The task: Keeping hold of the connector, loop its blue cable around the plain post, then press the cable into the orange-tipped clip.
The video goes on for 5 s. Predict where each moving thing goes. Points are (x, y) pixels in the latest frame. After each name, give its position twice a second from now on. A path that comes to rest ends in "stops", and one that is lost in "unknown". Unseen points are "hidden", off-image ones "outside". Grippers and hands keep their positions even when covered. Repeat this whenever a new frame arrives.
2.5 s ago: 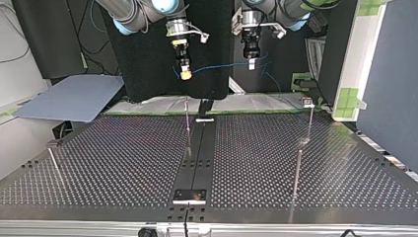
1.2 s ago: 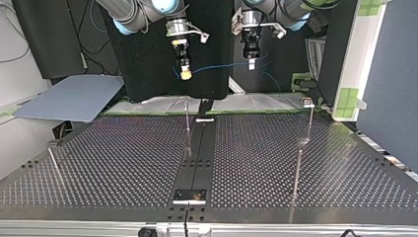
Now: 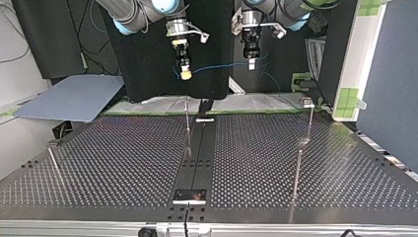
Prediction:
blue cable with connector: (230, 65) (230, 65) (230, 65) (230, 65) (231, 63) (232, 61) (234, 60) (235, 60) (233, 70) (232, 79) (235, 96)
robot's left gripper: (252, 68) (252, 68) (252, 68) (252, 68) (253, 64) (253, 64) (253, 64) (254, 66) (256, 74) (267, 88) (279, 105)
robot's right gripper: (187, 75) (187, 75) (187, 75) (187, 75) (187, 75) (187, 74) (195, 61) (195, 64) (200, 71) (191, 86) (179, 102)

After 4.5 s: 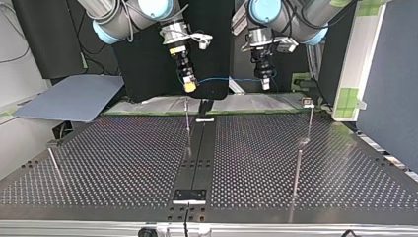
blue cable with connector: (232, 79) (235, 96) (244, 111) (254, 126) (260, 141) (267, 156) (267, 158) (267, 156) (268, 153) (270, 153) (270, 149)
robot's left gripper: (267, 88) (279, 105) (303, 124) (308, 143) (332, 168) (345, 182) (333, 177) (320, 174) (318, 172) (312, 169) (312, 169)
robot's right gripper: (191, 86) (179, 102) (175, 115) (176, 132) (172, 146) (177, 149) (178, 151) (187, 144) (200, 130) (203, 118) (209, 107)

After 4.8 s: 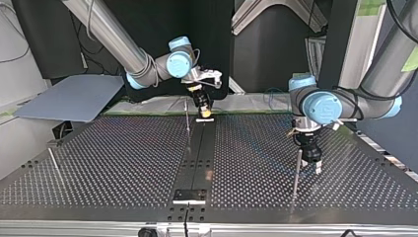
blue cable with connector: (270, 151) (268, 147) (266, 146) (263, 145) (260, 144) (258, 139) (256, 134) (257, 129) (264, 127) (268, 125) (269, 122)
robot's right gripper: (207, 111) (207, 103) (203, 97) (191, 92) (182, 83) (171, 66) (169, 46) (174, 46) (179, 53) (178, 63) (176, 76)

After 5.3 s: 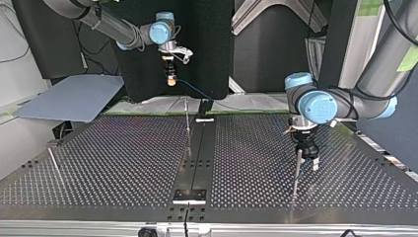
blue cable with connector: (269, 121) (266, 122) (266, 127) (266, 132) (266, 136) (265, 138) (264, 141) (264, 143) (265, 144) (265, 148) (265, 149)
robot's left gripper: (310, 166) (310, 165) (312, 163) (316, 158) (316, 149) (311, 142) (315, 132) (310, 131) (322, 141) (330, 136) (343, 133)
robot's right gripper: (173, 81) (164, 90) (162, 87) (164, 82) stops

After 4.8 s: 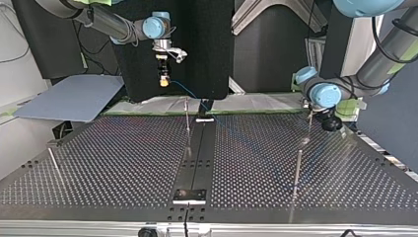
blue cable with connector: (265, 149) (265, 149) (265, 148) (264, 147) (264, 146) (264, 145) (264, 144) (264, 144) (263, 143) (263, 141) (263, 139)
robot's left gripper: (339, 135) (349, 123) (349, 117) (342, 117) (338, 113) (335, 111) (332, 105) (328, 106) (318, 99) (313, 94) (315, 85)

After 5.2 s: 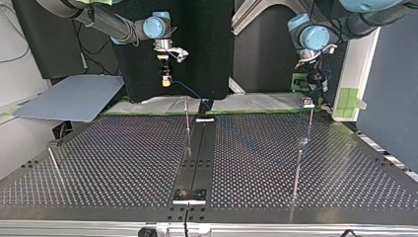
robot's left gripper: (321, 90) (334, 90) (345, 94) (337, 102) (310, 101) (293, 97) (290, 102) (288, 113) (314, 134) (348, 142) (362, 155)

